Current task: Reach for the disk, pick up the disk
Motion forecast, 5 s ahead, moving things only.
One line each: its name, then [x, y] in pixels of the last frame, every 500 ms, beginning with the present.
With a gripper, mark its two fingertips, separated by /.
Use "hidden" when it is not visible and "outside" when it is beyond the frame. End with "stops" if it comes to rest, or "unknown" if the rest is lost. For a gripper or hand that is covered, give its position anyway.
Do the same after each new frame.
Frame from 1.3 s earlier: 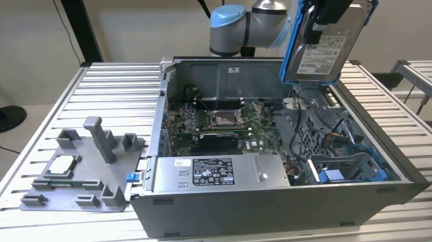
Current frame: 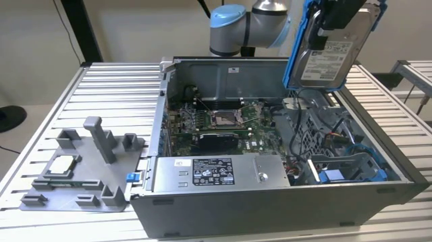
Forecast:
hard disk in blue caddy: [331, 44] [335, 47] [338, 49] [341, 52] [344, 54] [348, 58] [353, 62] [358, 67] [364, 71] [370, 77] [377, 83]
gripper: [320, 47]/[320, 47] [322, 50]/[322, 50] [325, 53]/[325, 53] [327, 55]/[327, 55] [330, 58]/[330, 58] [333, 61]/[333, 61] [338, 65]/[338, 65] [342, 70]/[342, 70] [347, 75]/[347, 75] [353, 80]/[353, 80] [360, 86]/[360, 86]

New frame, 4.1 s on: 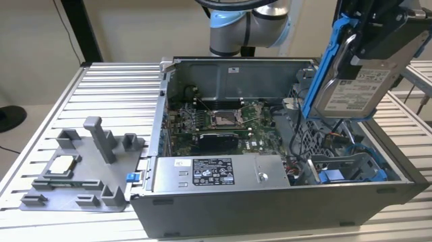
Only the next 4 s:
hard disk in blue caddy: [365, 72] [371, 78] [378, 84] [385, 90] [391, 95] [394, 98] stops
gripper: [348, 76]/[348, 76] [354, 81]/[354, 81] [362, 88]/[362, 88] [370, 95]/[370, 95] [376, 102]/[376, 102] [379, 105]/[379, 105] stops

